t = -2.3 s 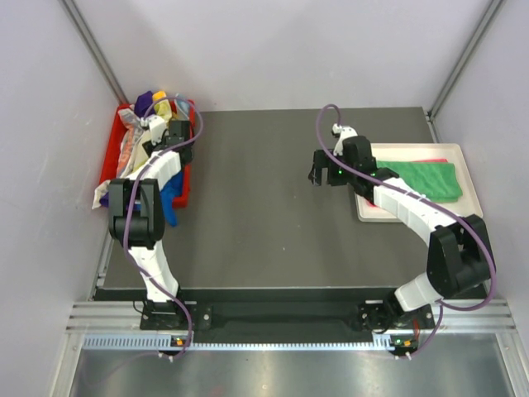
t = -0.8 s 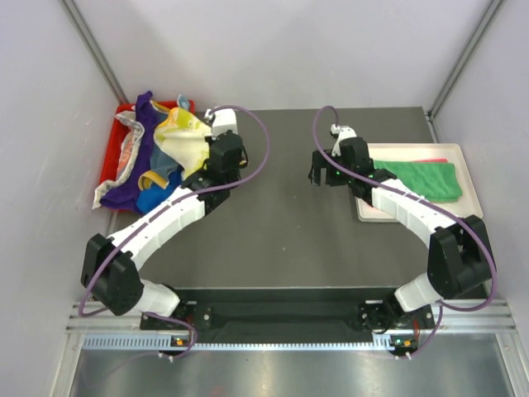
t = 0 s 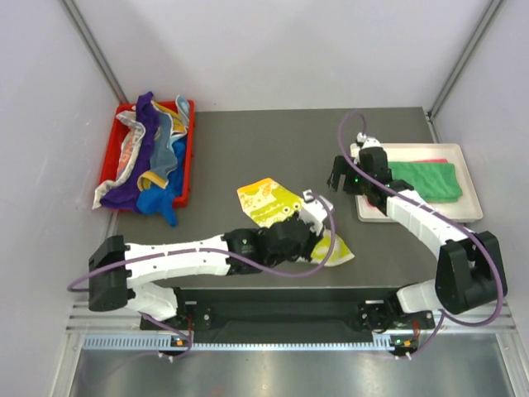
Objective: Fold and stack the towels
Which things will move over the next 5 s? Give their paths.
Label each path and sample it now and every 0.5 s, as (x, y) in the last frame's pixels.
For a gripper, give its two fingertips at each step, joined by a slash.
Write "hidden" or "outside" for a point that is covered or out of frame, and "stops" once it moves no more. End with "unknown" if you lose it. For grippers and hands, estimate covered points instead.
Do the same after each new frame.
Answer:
yellow-green crocodile towel: (293, 225) (295, 236) (295, 238) (295, 238) (295, 237) (296, 233) (295, 233) (294, 237) (294, 237) (294, 235) (294, 228)
robot's left gripper: (321, 235)/(321, 235) (272, 231)/(282, 233) (230, 206)/(240, 203) (237, 195)/(247, 191) (243, 190)/(247, 188) (243, 190)/(243, 190) (239, 185)/(239, 185) (230, 234)/(230, 234) (231, 234)/(231, 234) (231, 234)/(231, 234) (232, 225)/(232, 225)
robot's right gripper: (329, 181)/(353, 184) (308, 206)/(331, 204) (295, 207)/(310, 207) (301, 204)/(306, 205) (294, 204)/(309, 203) (293, 192)/(293, 192) (298, 167)/(298, 167) (288, 214)/(300, 211) (274, 197)/(287, 191) (278, 205)/(286, 200) (286, 196)/(286, 196)

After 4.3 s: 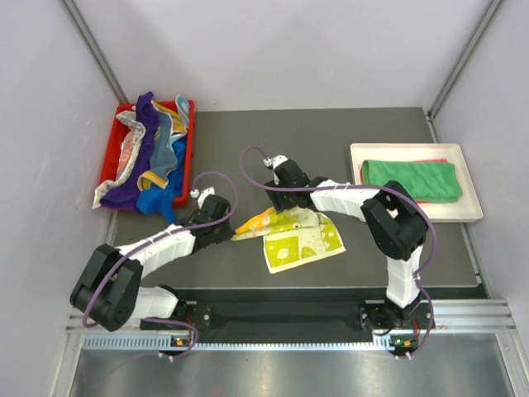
yellow-green crocodile towel: (294, 237) (294, 230) (293, 224) (287, 196) (281, 170) (284, 171) (286, 174) (280, 161) (279, 173) (278, 181) (278, 184)
robot's left gripper: (231, 234)/(231, 234) (231, 232)/(231, 232) (234, 206)/(234, 206) (232, 162)/(232, 162) (232, 111)/(232, 111) (231, 118)/(231, 118) (239, 116)/(239, 116) (251, 98)/(251, 98) (252, 131)/(252, 131) (248, 145)/(248, 145) (239, 159)/(239, 159)
robot's right gripper: (275, 206)/(289, 199) (282, 202)/(284, 201) (291, 176)/(291, 176) (305, 149)/(305, 149) (336, 105)/(336, 105) (343, 118)/(343, 118) (328, 107)/(328, 107) (314, 103)/(314, 103) (312, 131)/(312, 131) (311, 149)/(311, 149) (318, 164)/(318, 164)

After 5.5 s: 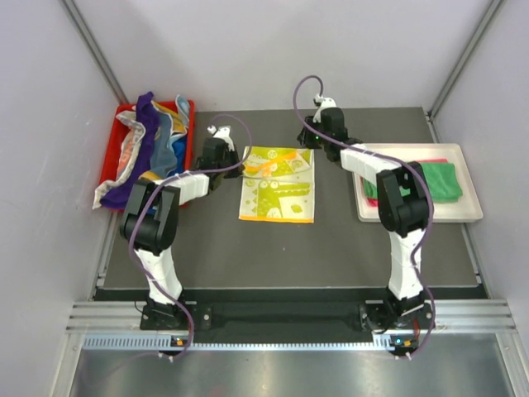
robot's left gripper: (243, 167)/(243, 167) (243, 170)/(243, 170) (244, 169)/(244, 169) (244, 169)/(244, 169) (245, 163)/(245, 163) (243, 162)/(243, 162) (242, 165)/(242, 165) (241, 169)/(241, 169) (241, 176)/(241, 176) (243, 180)/(243, 180) (242, 188)/(242, 188)
robot's right gripper: (297, 139)/(303, 139) (294, 155)/(301, 155) (292, 154)/(298, 153) (294, 156)/(297, 156) (299, 155)/(299, 155) (305, 149)/(305, 149) (309, 158)/(309, 158) (309, 166)/(309, 166) (309, 173)/(309, 173) (312, 181)/(312, 181) (311, 187)/(311, 187)

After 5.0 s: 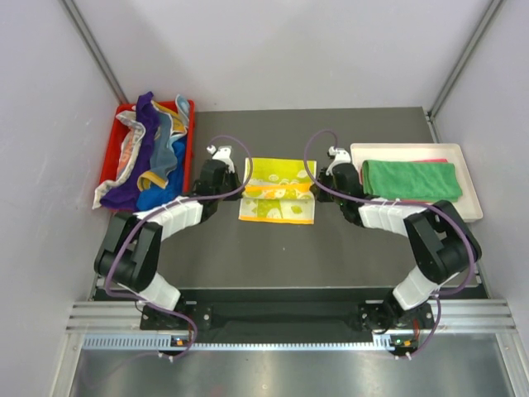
yellow-green crocodile towel: (279, 191) (279, 192) (279, 194) (278, 195) (278, 196) (278, 197) (278, 198) (278, 198) (279, 205) (280, 225) (280, 228)
robot's left gripper: (242, 188)/(242, 188) (242, 193)/(242, 193) (241, 199)/(241, 199) (241, 205)/(241, 205) (238, 204)/(241, 204) (235, 198)/(239, 198) (233, 210)/(242, 209) (236, 212)/(244, 211) (244, 220)/(244, 220) (240, 247)/(242, 247) (243, 226)/(245, 226)
robot's right gripper: (311, 187)/(311, 187) (312, 194)/(312, 194) (311, 199)/(311, 199) (310, 207)/(311, 207) (309, 210)/(313, 210) (311, 201)/(315, 201) (306, 219)/(316, 219) (303, 218)/(310, 218) (309, 221)/(310, 221) (314, 247)/(317, 246) (305, 228)/(311, 227)

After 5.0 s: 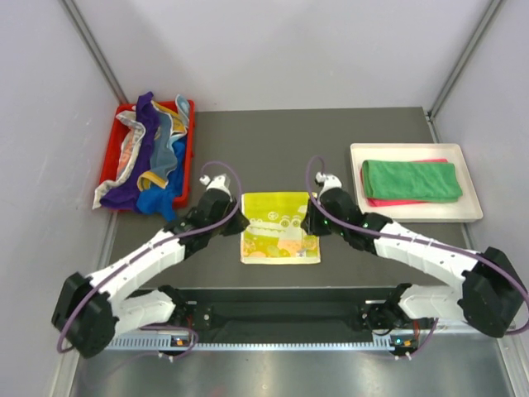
robot's left gripper: (245, 223)/(247, 223) (266, 198)/(267, 198) (264, 198)/(265, 198) (263, 196)/(263, 196) (255, 192)/(255, 192) (241, 191)/(242, 191) (231, 192)/(237, 191) (235, 193)/(243, 192) (237, 199)/(245, 198) (236, 197)/(244, 196) (240, 194)/(245, 194)
robot's right gripper: (303, 224)/(307, 223) (272, 202)/(272, 202) (272, 194)/(272, 194) (282, 193)/(282, 193) (294, 191)/(294, 191) (301, 191)/(301, 191) (311, 185)/(312, 185) (316, 186)/(324, 188) (308, 194)/(319, 194) stops

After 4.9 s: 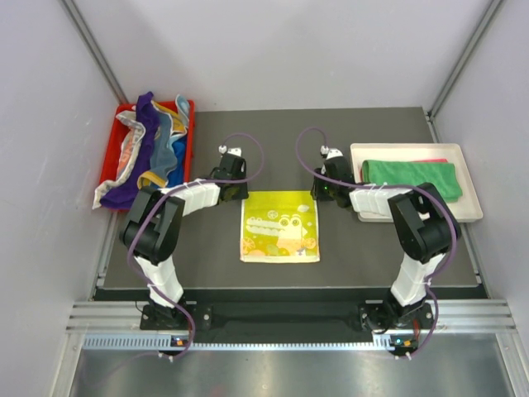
yellow-green crocodile towel: (280, 227) (280, 227) (279, 223) (279, 200) (279, 205) (279, 211) (279, 212) stops
robot's left gripper: (239, 195)/(245, 194) (243, 194)/(244, 194) (244, 188)/(244, 188) (244, 164)/(244, 164) (244, 176)/(244, 176) (241, 191)/(241, 191) (241, 200)/(241, 200) (240, 203)/(240, 203) (239, 213)/(239, 213) (239, 219)/(239, 219) (240, 222)/(240, 222)
robot's right gripper: (312, 192)/(317, 192) (313, 193)/(315, 193) (314, 189)/(315, 189) (314, 167)/(315, 167) (318, 181)/(318, 181) (315, 197)/(316, 197) (317, 206)/(318, 206) (316, 213)/(317, 213) (316, 217)/(316, 217) (315, 224)/(315, 224) (314, 226)/(315, 226)

